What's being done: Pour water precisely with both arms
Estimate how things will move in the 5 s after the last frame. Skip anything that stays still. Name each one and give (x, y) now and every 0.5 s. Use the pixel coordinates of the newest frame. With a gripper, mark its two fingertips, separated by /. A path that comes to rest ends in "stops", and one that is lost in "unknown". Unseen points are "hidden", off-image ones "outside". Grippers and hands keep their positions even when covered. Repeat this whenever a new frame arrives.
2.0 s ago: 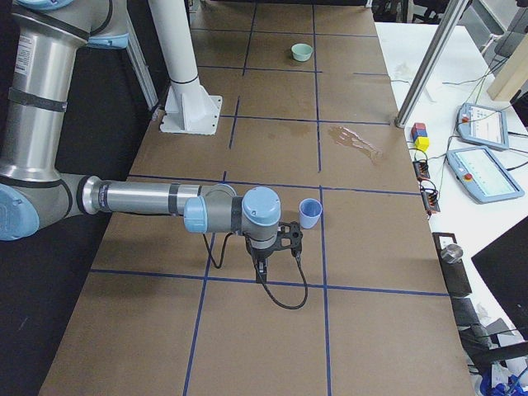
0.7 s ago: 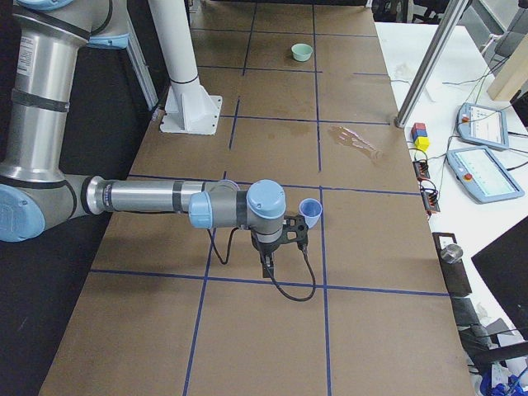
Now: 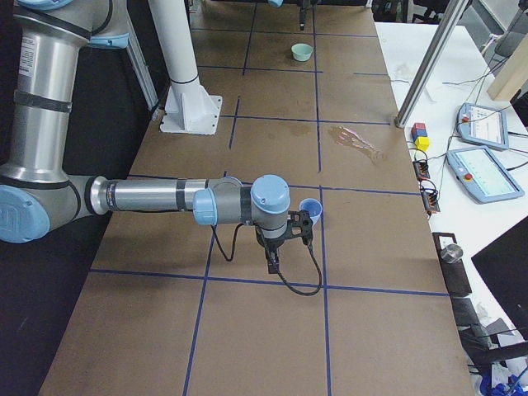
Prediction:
light green bowl: (302, 52) (302, 52) (302, 53) (304, 55) (310, 62) (313, 74) (309, 96) (303, 110) (301, 115) stops
robot's left gripper: (304, 24)/(302, 30) (300, 40)/(300, 46) (299, 46)/(299, 51) (300, 51)/(300, 51) (309, 54)/(309, 54) (313, 71)/(313, 72) (306, 93)/(306, 93) (300, 109)/(300, 110) (300, 106)/(301, 111) (301, 82)/(303, 90) (301, 68)/(301, 76)
robot's right gripper: (270, 241)/(273, 269) (269, 241)/(272, 269) (268, 241)/(271, 270) (268, 242)/(271, 270) (268, 241)/(271, 269) (268, 241)/(271, 269) (269, 241)/(271, 269) (269, 241)/(271, 269) (269, 239)/(273, 267) (274, 226)/(279, 253) (283, 202)/(287, 229)

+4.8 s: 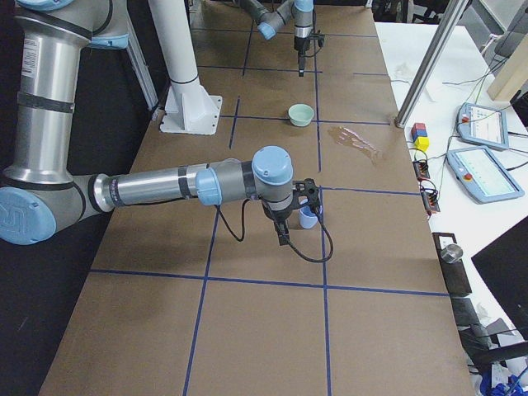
robot's right gripper: (278, 212)/(284, 239) (290, 185)/(292, 211) (288, 182)/(291, 204) (284, 187)/(286, 209) (283, 199)/(285, 219) (288, 205)/(290, 224) (293, 208)/(295, 227) (303, 208)/(305, 227) (310, 208)/(312, 227) stops

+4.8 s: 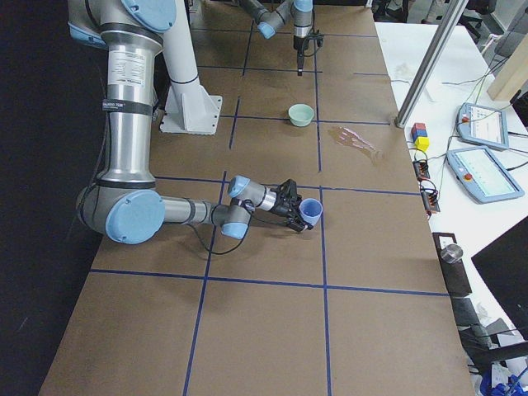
blue cup: (310, 213) (314, 198) (318, 183) (323, 164) (329, 140) (321, 125) (315, 119) (310, 117) (307, 115) (306, 111) (305, 110)
robot's right gripper: (311, 209)/(313, 228) (314, 207)/(316, 222) (318, 189)/(323, 202) (325, 164)/(333, 173) (330, 141)/(337, 149) (321, 125)/(328, 131) (314, 119)/(319, 121) (312, 121)/(317, 121) (308, 121)/(312, 118) (307, 120)/(312, 113) (307, 119)/(312, 111)

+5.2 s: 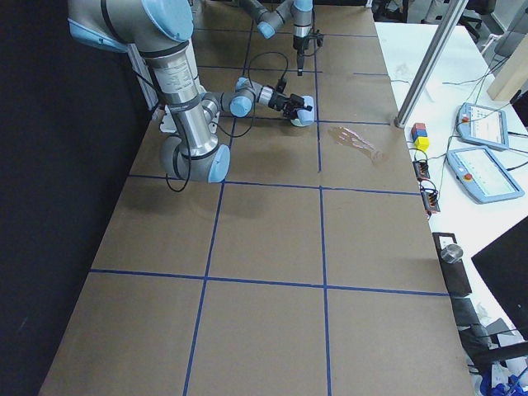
blue cup: (305, 110) (306, 108) (306, 106) (306, 106) (306, 106) (306, 105) (307, 104) (308, 100) (309, 106) (307, 132) (306, 157)
robot's right gripper: (307, 119)/(312, 111) (308, 119)/(312, 111) (308, 116)/(313, 107) (308, 115)/(313, 106) (308, 115)/(313, 106) (308, 114)/(313, 106) (308, 111)/(313, 105) (311, 104)/(315, 106) (311, 101)/(313, 109) (312, 122)/(314, 132) (310, 154)/(312, 167)

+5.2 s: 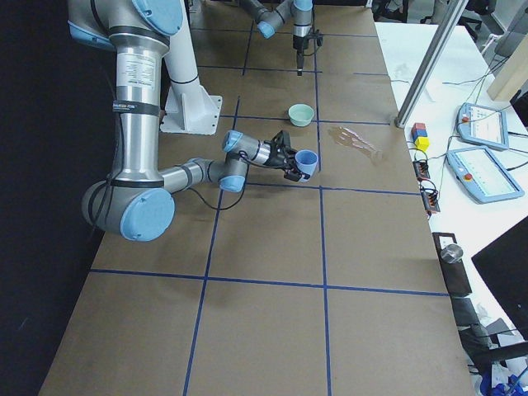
blue cup: (305, 165) (305, 182) (305, 198) (305, 210) (305, 210) (304, 212) (304, 212) (304, 212) (304, 212) (304, 212) hidden
robot's right gripper: (308, 163)/(310, 177) (306, 192)/(308, 206) (307, 206)/(310, 221) (307, 208)/(310, 223) (307, 207)/(310, 223) (306, 205)/(309, 224) (303, 207)/(306, 227) (292, 207)/(296, 228) (275, 218)/(279, 241) (276, 231)/(280, 256) (294, 245)/(299, 272)

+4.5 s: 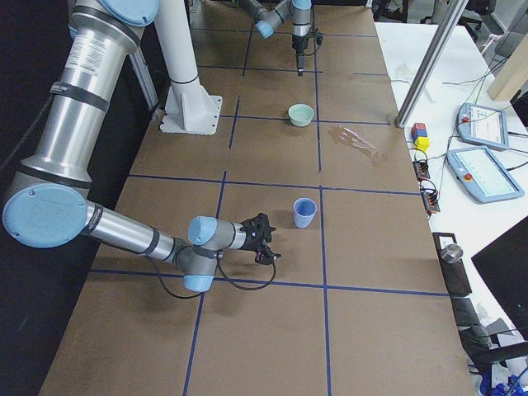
light green bowl: (301, 115) (301, 115) (301, 115) (301, 115) (301, 115) (301, 115) (300, 115) (299, 116) (309, 101) (312, 72) (314, 43)
robot's left gripper: (299, 70)/(300, 77) (298, 75)/(300, 83) (299, 78)/(301, 85) (300, 82)/(303, 89) (301, 91)/(304, 99) (298, 101)/(302, 109) (297, 109)/(299, 114) (298, 111)/(298, 111) (307, 97)/(307, 97) (316, 67)/(316, 67) (317, 39)/(317, 39)
robot's right gripper: (276, 231)/(280, 256) (294, 245)/(299, 272) (305, 250)/(311, 279) (292, 249)/(299, 279) (279, 257)/(284, 287) stops

